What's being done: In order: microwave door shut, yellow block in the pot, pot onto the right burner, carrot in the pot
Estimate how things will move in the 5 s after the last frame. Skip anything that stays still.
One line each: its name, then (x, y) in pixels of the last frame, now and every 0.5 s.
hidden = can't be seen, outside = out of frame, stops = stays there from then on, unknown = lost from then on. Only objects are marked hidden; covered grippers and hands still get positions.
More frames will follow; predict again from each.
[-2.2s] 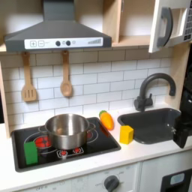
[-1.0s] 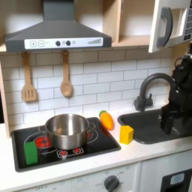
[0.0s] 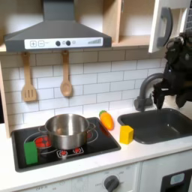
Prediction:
white microwave door: (172, 23) (172, 23) (172, 23) (168, 22) (165, 22) (162, 21) (159, 20) (157, 20) (156, 19) stops
gripper: (169, 104) (166, 100) (164, 93) (160, 87) (153, 84) (146, 79) (142, 78) (137, 78) (134, 77) (134, 76) (132, 87)

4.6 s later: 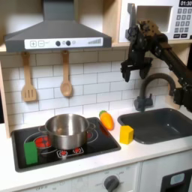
yellow block: (126, 135) (126, 135) (126, 135) (126, 135) (126, 135) (126, 135) (126, 135) (126, 135) (126, 135) (125, 133) (115, 118)
gripper: (134, 76) (132, 90) (132, 104) (131, 116) (128, 123) (129, 129) (127, 133) (128, 136) (125, 134) (124, 133) (114, 115)

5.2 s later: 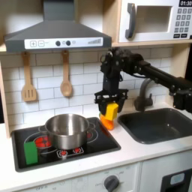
yellow block: (111, 111) (97, 110) (86, 111) (76, 113) (73, 119) (75, 130) (79, 132) (92, 131) (104, 132) (107, 132) (107, 132)
steel pot: (67, 131) (67, 131) (67, 131) (67, 131) (67, 131) (67, 131) (71, 131) (83, 130) (96, 130) (99, 131) (99, 131)
gripper: (109, 110) (95, 106) (85, 108) (73, 111) (71, 114) (72, 122) (76, 126) (91, 125) (105, 124) (108, 112) (111, 101)

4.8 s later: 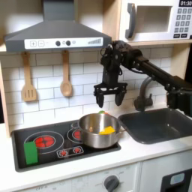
orange toy carrot: (108, 119) (108, 119) (108, 119) (109, 119) (109, 119) (110, 119) (113, 117) (118, 108) (115, 101) (111, 100) (110, 108)
gripper: (109, 103) (113, 102) (112, 106) (111, 111) (111, 117) (110, 118) (112, 116) (117, 103) (115, 105) (108, 95) (109, 104)

